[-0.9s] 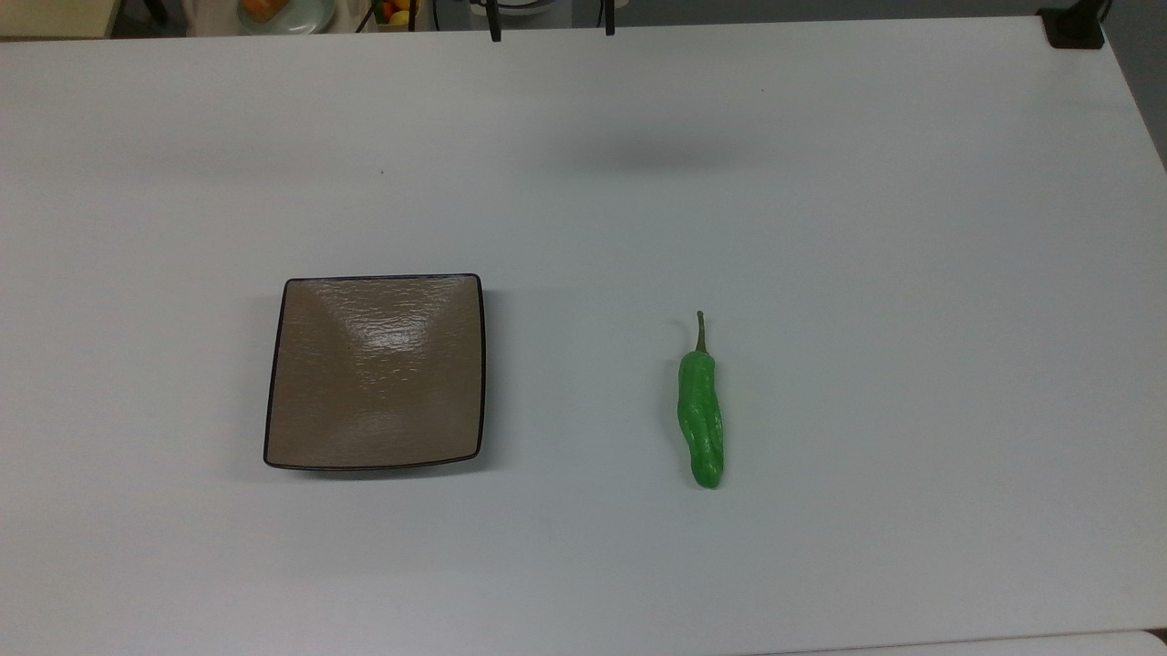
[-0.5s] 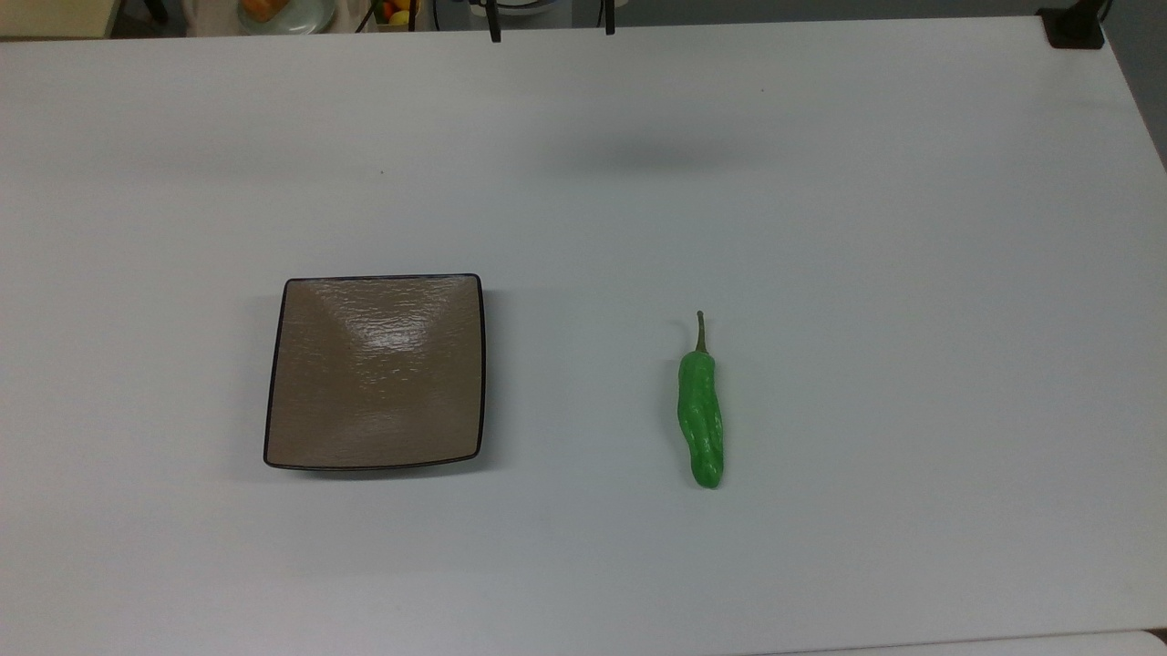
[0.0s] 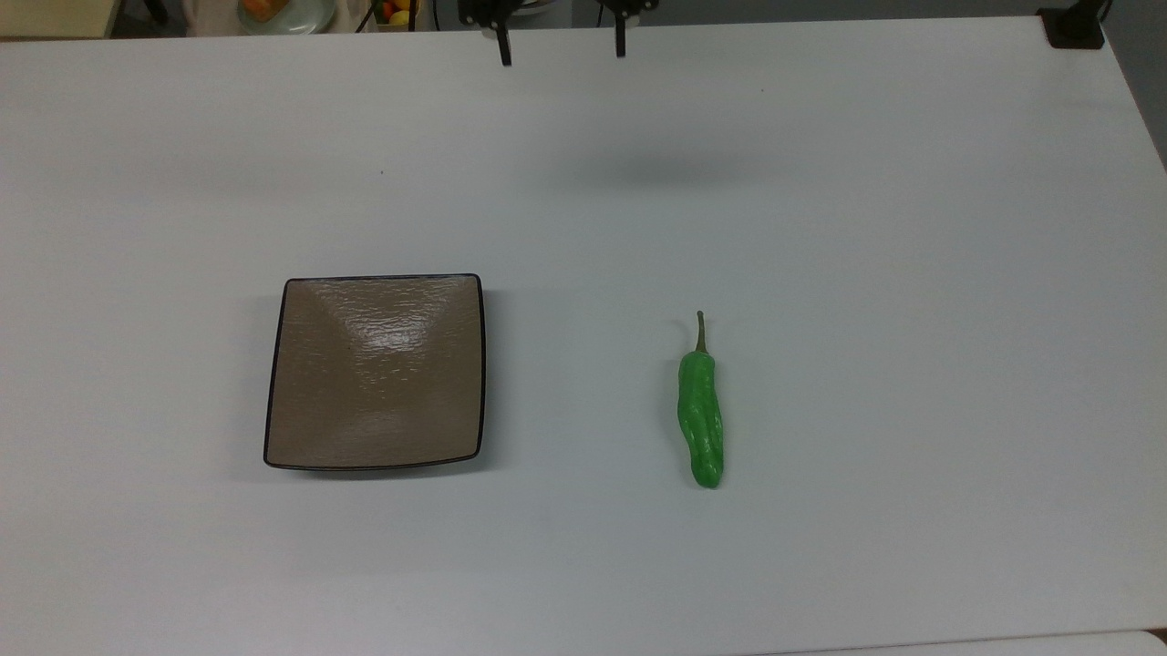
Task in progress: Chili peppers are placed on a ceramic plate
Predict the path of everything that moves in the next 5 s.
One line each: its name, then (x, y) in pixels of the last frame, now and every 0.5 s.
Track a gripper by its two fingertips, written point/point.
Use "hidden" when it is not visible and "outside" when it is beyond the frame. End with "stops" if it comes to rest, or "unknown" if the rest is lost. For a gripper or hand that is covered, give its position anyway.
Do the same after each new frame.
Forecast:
green chili pepper: (700, 410) (700, 410) (700, 410) (700, 410) (700, 410) (700, 410) (700, 410) (700, 410) (706, 399) (693, 333) (622, 273)
gripper: (515, 66)/(617, 58) (538, 123)/(641, 119) (588, 227)/(685, 233) (632, 324)/(723, 333) (638, 375)/(725, 384) (653, 404)/(738, 410) (663, 413)/(744, 417) (683, 422)/(721, 423) (687, 415)/(724, 417) (679, 335)/(721, 338) (613, 268)/(654, 272)

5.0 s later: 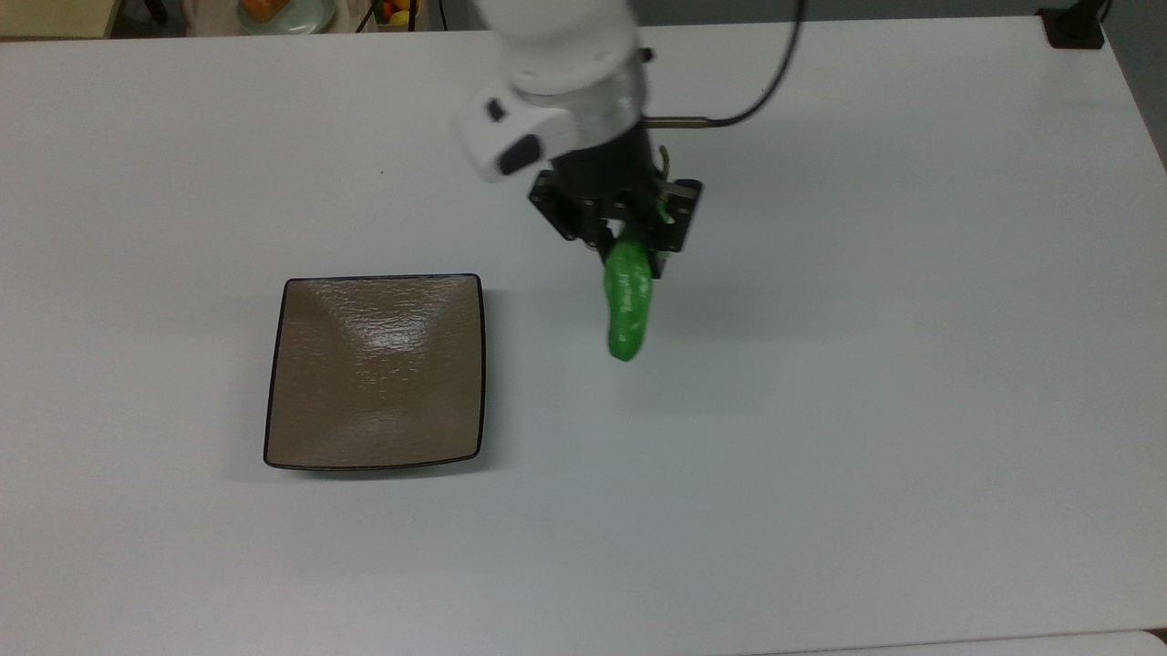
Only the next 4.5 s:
green chili pepper: (629, 273) (474, 260) (381, 274) (348, 346) (359, 375) (372, 381) stops
gripper: (617, 269)/(659, 273) (461, 254)/(498, 256) (370, 270)/(406, 266) (332, 350)/(369, 350) (336, 373)/(386, 373) (317, 363)/(400, 362) (317, 186)/(412, 178) outside (469, 15)/(572, 5) (470, 47)/(572, 38)

